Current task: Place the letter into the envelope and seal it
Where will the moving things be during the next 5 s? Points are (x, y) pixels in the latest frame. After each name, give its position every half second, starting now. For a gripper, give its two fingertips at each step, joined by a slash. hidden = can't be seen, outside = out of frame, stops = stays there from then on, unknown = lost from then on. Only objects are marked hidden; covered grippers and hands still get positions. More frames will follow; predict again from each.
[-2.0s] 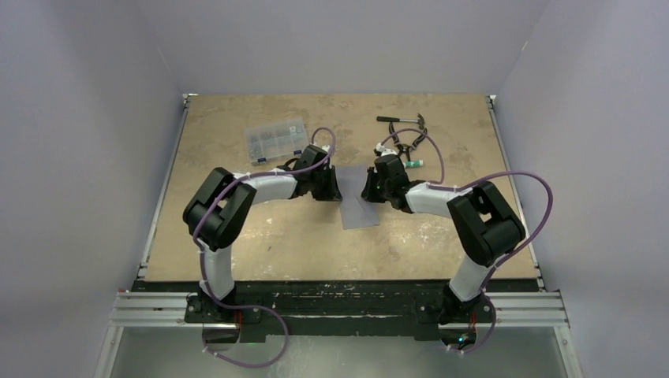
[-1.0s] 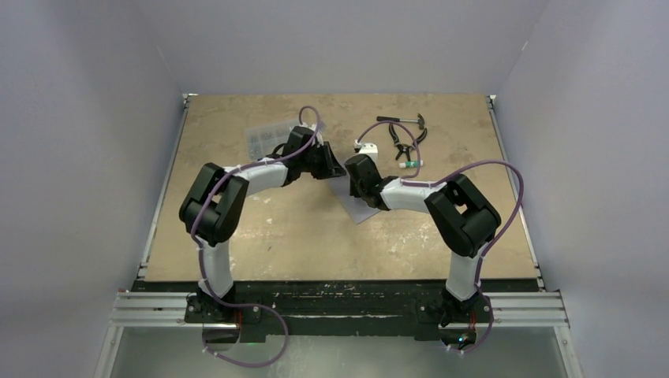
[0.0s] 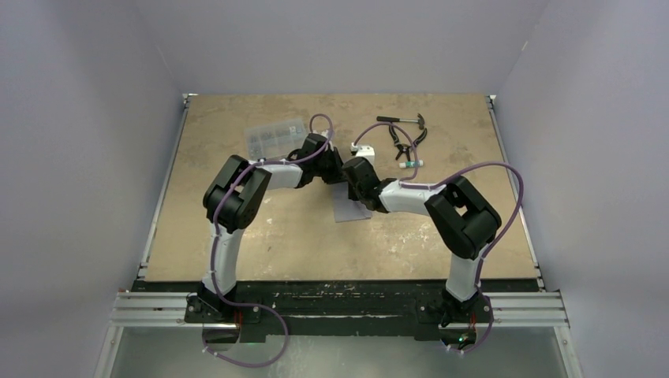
robot's left gripper: (350, 177)/(351, 177) (350, 177)/(351, 177) (350, 176)/(351, 176) (349, 175)/(350, 174) (348, 175)/(349, 175) (346, 177)/(347, 177) (343, 174)/(344, 174) (342, 174)/(343, 174) (343, 175)/(344, 175) (334, 176)/(342, 173) (269, 167)/(284, 162)
robot's right gripper: (353, 192)/(356, 191) (354, 202)/(357, 202) (358, 212)/(358, 212) (359, 199)/(362, 199) (357, 197)/(357, 197) (350, 189)/(351, 189) (345, 184)/(346, 184) (344, 177)/(344, 177) (360, 190)/(362, 190) (396, 173)/(404, 175) (410, 168)/(428, 174)

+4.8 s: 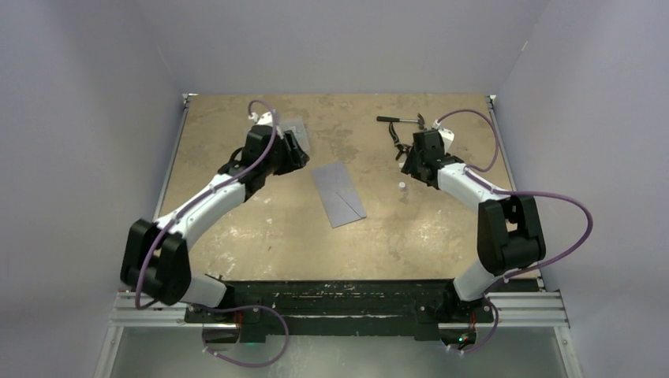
green and white glue stick: (412, 164) (412, 164) (412, 164) (409, 161) (406, 158) (399, 156) (377, 149) (354, 141) (341, 140) (337, 145) (335, 153)
robot's left gripper: (293, 161)/(307, 158) (258, 174)/(274, 168) (272, 168)/(288, 163) (277, 166)/(293, 161) (278, 167)/(294, 163) (279, 167)/(295, 163) (285, 164)/(302, 159) (317, 136)/(332, 141) (328, 142)/(337, 151) (335, 141)/(337, 149) (338, 149)/(339, 153)
robot's right gripper: (410, 169)/(426, 176) (412, 159)/(432, 160) (413, 167)/(428, 159) (408, 165)/(420, 154) (402, 162)/(409, 154) (405, 172)/(410, 167) (402, 165)/(404, 163) (355, 138)/(357, 135) (339, 153)/(339, 151) (335, 159)/(336, 156) (333, 168)/(333, 165)

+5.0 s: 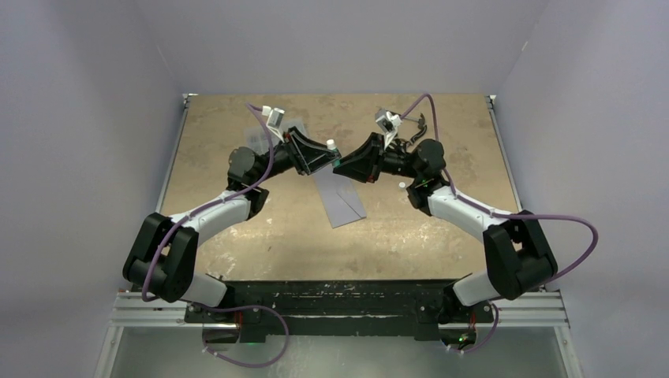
green and white glue stick: (334, 154) (333, 149) (331, 138) (329, 130) (328, 128) (329, 128) (332, 129) (338, 130) (338, 130) (337, 129) (338, 142)
robot's left gripper: (338, 149)/(339, 153) (338, 142)/(339, 144) (335, 125)/(335, 126) (333, 122)/(333, 123) (332, 121)/(332, 121) (329, 126)/(332, 124) (334, 127)/(337, 127) (341, 125)/(342, 126) (341, 127)/(342, 128) (341, 125)/(341, 127) (338, 141)/(341, 140)
robot's right gripper: (333, 168)/(333, 165) (336, 180)/(337, 166) (348, 148)/(342, 147) (339, 139)/(336, 137) (333, 140)/(333, 140) (337, 136)/(339, 134) (339, 134)/(360, 121) (350, 145)/(349, 146) (349, 146)/(347, 145) (345, 143)/(345, 143) (345, 138)/(351, 134)

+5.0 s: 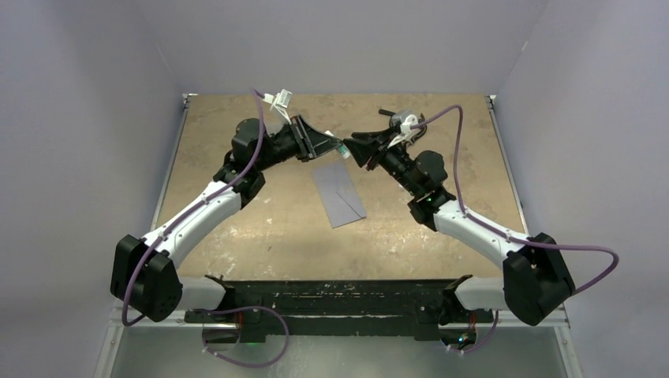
green and white glue stick: (338, 144) (335, 139) (334, 136) (330, 128) (331, 131) (331, 143) (328, 178) (326, 183) (323, 186) (322, 180) (323, 161)
robot's left gripper: (338, 141)/(341, 141) (335, 138)/(338, 138) (338, 134)/(339, 135) (332, 126)/(334, 125) (330, 129)/(332, 127) (334, 140)/(337, 141) (333, 175)/(332, 180) (329, 189)/(327, 196) (329, 186)/(327, 192) (329, 179)/(327, 186) (329, 155)/(331, 162)
robot's right gripper: (344, 139)/(352, 133) (346, 149)/(359, 141) (345, 148)/(345, 149) (340, 137)/(340, 137) (341, 137)/(341, 137) (334, 151)/(352, 132) (341, 191)/(353, 172) (325, 201)/(327, 188) (318, 199)/(319, 187) (315, 193)/(316, 187) (315, 172)/(316, 167)

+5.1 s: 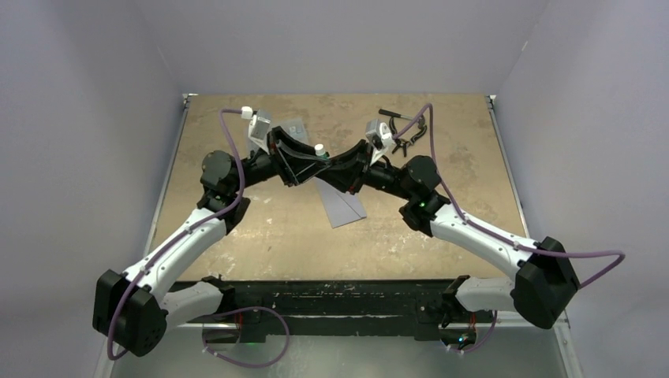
green and white glue stick: (323, 157) (321, 152) (325, 150) (329, 148) (333, 144) (329, 145) (314, 142) (322, 159) (325, 160) (325, 160) (332, 165)
robot's left gripper: (329, 152)/(331, 160) (330, 146)/(332, 149) (337, 143)/(338, 148) (338, 144)/(338, 149) (336, 140)/(336, 149) (338, 144)/(338, 147) (315, 142)/(319, 143) (325, 161)/(328, 164) (327, 162)/(330, 165) (328, 163)/(331, 165) (335, 168)/(338, 171)
robot's right gripper: (313, 170)/(314, 165) (309, 172)/(313, 159) (314, 177)/(318, 166) (316, 163)/(317, 160) (320, 158)/(321, 154) (314, 169)/(318, 154) (348, 164)/(368, 158) (389, 179)/(408, 184) (393, 182)/(407, 185) (401, 183)/(402, 183) (386, 163)/(388, 164)

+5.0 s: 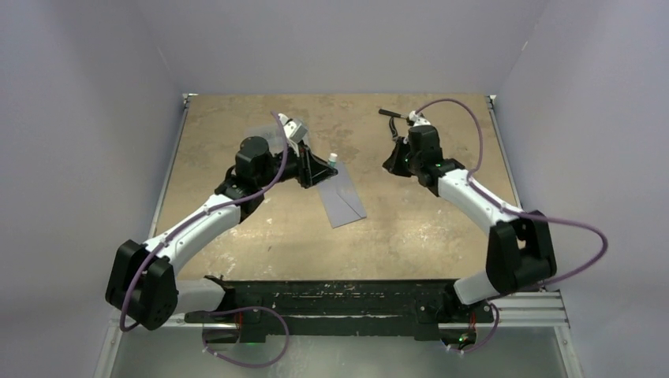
green and white glue stick: (330, 164) (350, 175) (347, 175) (347, 175) (348, 172) (348, 176) (347, 179) (346, 181) (348, 182) (342, 183) (337, 181)
small white glue cap: hidden (367, 157) (362, 161) (357, 163) (355, 163) (354, 169) (352, 173) (351, 175) hidden hidden hidden
robot's left gripper: (334, 167)/(337, 170) (353, 176)/(355, 179) (348, 180)/(349, 185) (348, 177)/(350, 182) (350, 174)/(352, 179) (351, 177)/(352, 182) (348, 184)/(349, 189) (350, 181)/(351, 186) (355, 179)/(357, 184) (348, 182)/(350, 187) (342, 179)/(344, 183)
robot's right gripper: (387, 165)/(389, 165) (370, 153)/(372, 153) (362, 162)/(363, 162) (361, 160)/(362, 160) (359, 161)/(360, 160) (357, 164)/(358, 164) (355, 174)/(356, 173) (353, 175)/(354, 174) (357, 176)/(359, 175) (349, 181)/(351, 180) (343, 180)/(345, 179)

